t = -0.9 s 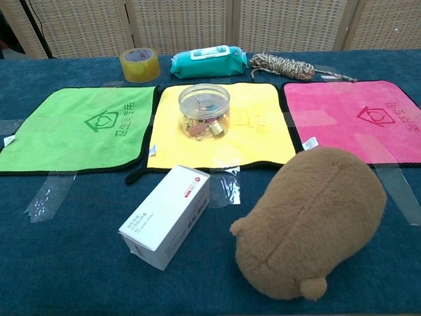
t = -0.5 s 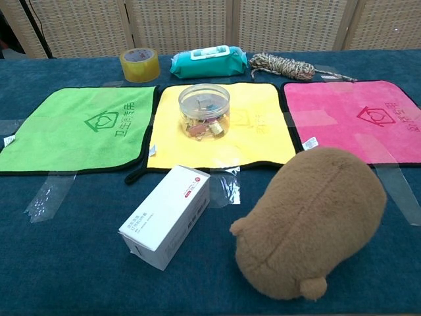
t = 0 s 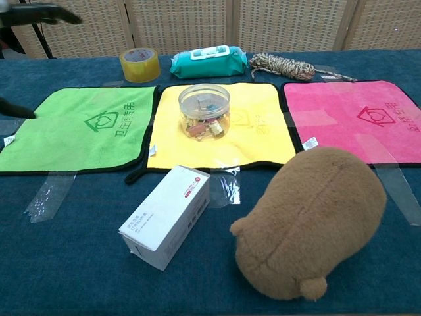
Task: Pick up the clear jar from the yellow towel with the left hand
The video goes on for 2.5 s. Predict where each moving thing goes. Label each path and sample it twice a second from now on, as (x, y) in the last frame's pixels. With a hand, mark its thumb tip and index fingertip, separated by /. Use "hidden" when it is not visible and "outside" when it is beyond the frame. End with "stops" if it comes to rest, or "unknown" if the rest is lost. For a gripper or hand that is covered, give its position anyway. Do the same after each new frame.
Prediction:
clear jar with binder clips: (205, 112) (205, 112) (205, 112) (182, 116) (133, 111) (82, 107)
left robot hand: (34, 117)/(80, 22) (190, 122)/(238, 57) (207, 141)/(247, 103) (184, 140)/(213, 113) (134, 135)/(161, 109) (84, 130)/(110, 105)

